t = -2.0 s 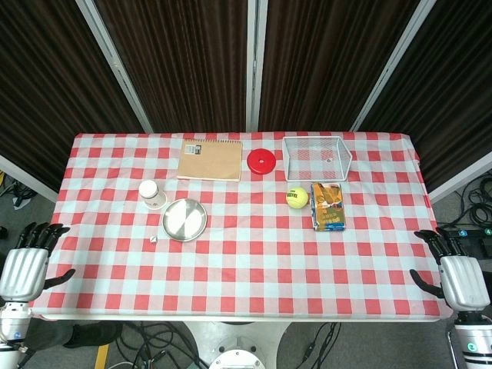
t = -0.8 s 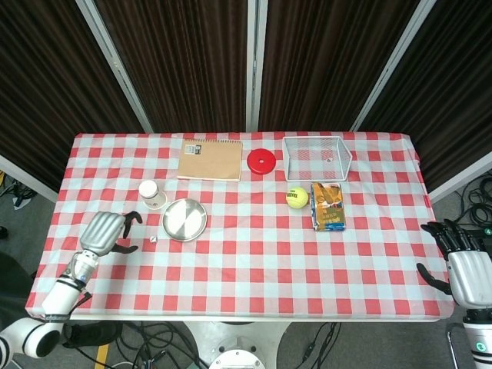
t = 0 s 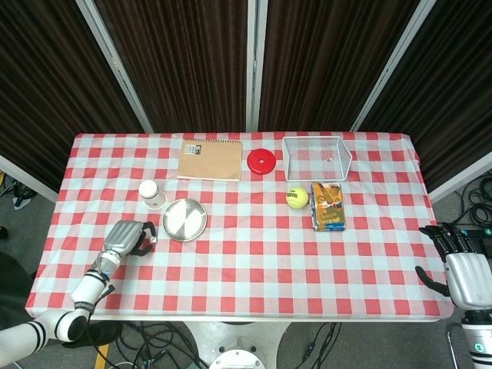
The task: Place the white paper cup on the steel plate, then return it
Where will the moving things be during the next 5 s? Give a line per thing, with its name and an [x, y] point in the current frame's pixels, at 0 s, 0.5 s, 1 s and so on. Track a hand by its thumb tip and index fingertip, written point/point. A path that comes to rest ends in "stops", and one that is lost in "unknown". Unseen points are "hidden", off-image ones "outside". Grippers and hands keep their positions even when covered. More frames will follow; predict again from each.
white paper cup: [152, 194] [152, 194] [152, 194] [152, 194] [152, 194] [152, 194] [152, 194] [152, 197] [167, 204] [176, 213] [178, 214]
small white die: [154, 239] [155, 240] [155, 234] [172, 224] [179, 223] [174, 222] [173, 221] [173, 221] [173, 221] hidden hidden
left robot hand: [151, 245]/[155, 235] [155, 244]/[156, 234] [155, 238]/[157, 228] [171, 228]/[174, 218] [170, 223]/[172, 206] [146, 211]/[141, 182] [153, 205]/[146, 176] [156, 200]/[149, 182] [171, 208]/[167, 190] [181, 218]/[178, 199] [187, 221]/[184, 203]
right robot hand: [417, 267]/[419, 228] [417, 268]/[420, 230] [421, 269]/[424, 231] [425, 271]/[429, 233] [426, 272]/[430, 234] [426, 271]/[430, 234] [425, 272]/[430, 234] [419, 274]/[423, 236] [414, 275]/[416, 237] stops

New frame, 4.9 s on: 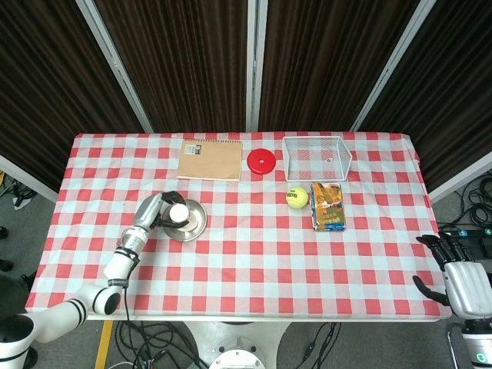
white paper cup: [179, 215] [174, 211] [186, 220] [179, 213] [177, 211] [182, 214] [186, 218] [186, 215] [173, 203] [161, 193] [162, 194]
left robot hand: [188, 221]/[185, 204] [183, 218]/[179, 201] [194, 227]/[192, 209] [186, 216]/[182, 199] [183, 214]/[178, 197] [189, 219]/[185, 201] [195, 225]/[192, 207] [193, 221]/[191, 203] [179, 207]/[174, 189] [160, 193]/[150, 164] [114, 219]/[102, 182]
right robot hand: [414, 276]/[416, 238] [415, 277]/[417, 239] [416, 278]/[419, 240] [415, 277]/[418, 239] [416, 277]/[418, 238] [416, 276]/[419, 238] [415, 277]/[417, 238] [416, 277]/[418, 238] [416, 277]/[418, 239] [417, 276]/[420, 238] [418, 274]/[426, 230]

